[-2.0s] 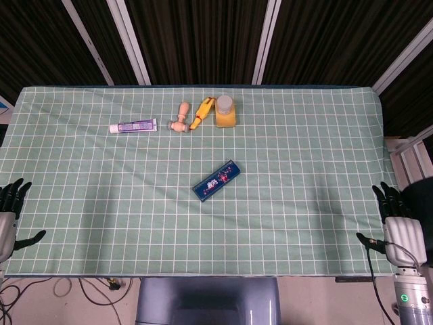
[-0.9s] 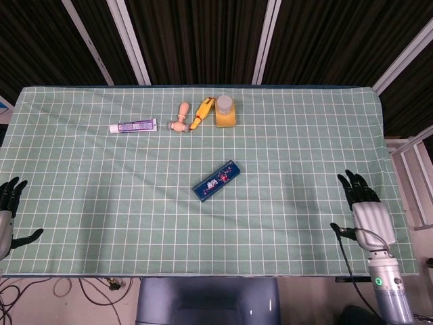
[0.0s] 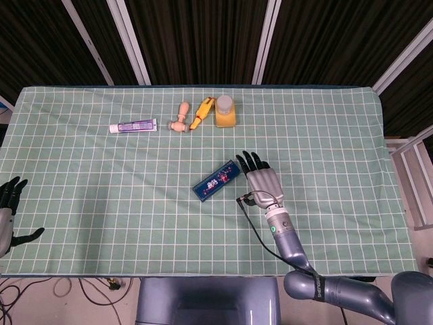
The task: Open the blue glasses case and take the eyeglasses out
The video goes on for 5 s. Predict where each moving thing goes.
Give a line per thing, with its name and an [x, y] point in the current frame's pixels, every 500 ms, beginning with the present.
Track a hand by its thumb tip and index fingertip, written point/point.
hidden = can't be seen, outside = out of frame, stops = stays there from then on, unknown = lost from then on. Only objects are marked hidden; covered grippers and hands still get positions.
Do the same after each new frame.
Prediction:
blue glasses case: [216, 181] [216, 181] [216, 180] [216, 179] [216, 178] [216, 178] [216, 178] [216, 178] [216, 178] [217, 178] [217, 172]
right robot hand: [243, 198]/[237, 156] [227, 200]/[219, 159] [205, 195]/[199, 156] [200, 186]/[194, 146] [191, 194]/[187, 153] [206, 193]/[202, 161] [204, 191]/[201, 163] [202, 191]/[197, 166] [203, 190]/[196, 168] [206, 188]/[200, 165] [204, 178]/[199, 148]

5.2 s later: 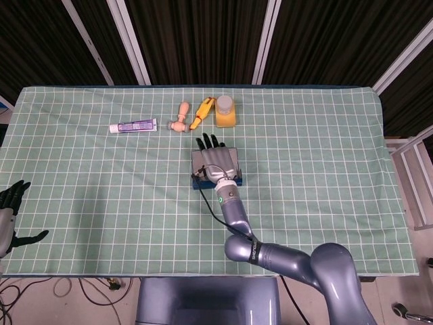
blue glasses case: [216, 169] [216, 169] [213, 171] [209, 180] [226, 187] [256, 188] [264, 190] [274, 193] [292, 196] [297, 196] [297, 196]
wire-frame eyeglasses: [217, 177] [217, 177] [215, 179] [214, 186] [234, 190] [265, 190] [274, 191] [284, 191] [297, 188] [300, 186] [300, 186]
right robot hand: [201, 173]/[197, 139] [204, 188]/[197, 161] [208, 199]/[202, 179] [208, 208]/[203, 192] [232, 213]/[227, 199] [263, 219]/[258, 200] [275, 224]/[271, 200] [290, 214]/[288, 196] [306, 199]/[308, 187] [307, 189]/[312, 174] [303, 183]/[307, 165]

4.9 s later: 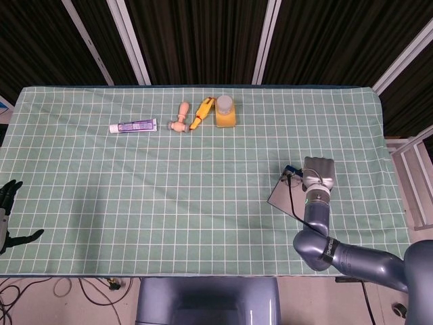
blue glasses case: [297, 196] [297, 196] [295, 199] [292, 207] [291, 209] [290, 209] [289, 209] [277, 202] [261, 196] [253, 194] [250, 191]
wire-frame eyeglasses: [300, 186] [300, 186] [296, 190] [291, 197] [291, 199] [290, 199] [288, 199] [274, 193] [258, 186] [250, 185] [247, 185]
right robot hand: [302, 182]/[305, 165] [309, 185]/[314, 169] [302, 190]/[306, 173] [298, 196]/[301, 178] [303, 197]/[306, 180] [301, 198]/[304, 181] [300, 197]/[302, 180] [285, 190]/[285, 175] [270, 184]/[268, 171] [262, 183]/[260, 169] [260, 182]/[258, 167]

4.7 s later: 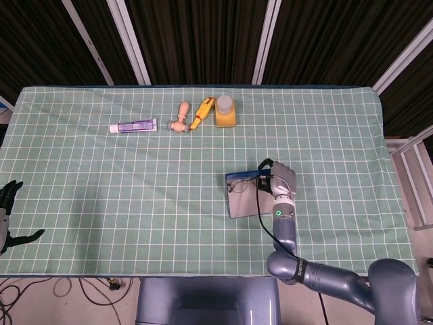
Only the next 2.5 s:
blue glasses case: [251, 193] [249, 190] [246, 190] [242, 187] [235, 174] [231, 164]
wire-frame eyeglasses: [248, 185] [247, 185] [247, 195] [251, 211] [253, 218] [253, 218]
right robot hand: [261, 183]/[258, 169] [260, 181]/[257, 166] [256, 180]/[254, 165] [252, 179]/[249, 163] [242, 166]/[244, 142] [240, 167]/[248, 129]

